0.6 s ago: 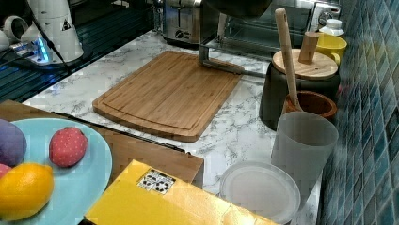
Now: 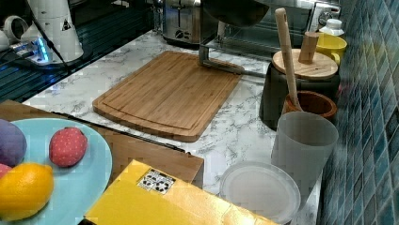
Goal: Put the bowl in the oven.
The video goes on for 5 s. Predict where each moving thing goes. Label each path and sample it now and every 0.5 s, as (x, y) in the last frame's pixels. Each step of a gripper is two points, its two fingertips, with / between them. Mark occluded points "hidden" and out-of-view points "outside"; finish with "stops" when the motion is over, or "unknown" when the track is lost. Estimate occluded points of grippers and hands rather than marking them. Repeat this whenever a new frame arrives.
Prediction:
black bowl: (236, 9) (243, 16) (251, 24) (258, 30) (266, 29) (271, 29) (274, 30) stops
robot gripper: outside outside outside (241, 31)/(247, 26) (249, 29)/(255, 25) (255, 29)/(260, 25) (258, 30)/(264, 26) (261, 30)/(267, 26) (257, 30)/(270, 23) (254, 29)/(272, 20) (255, 22)/(273, 15)

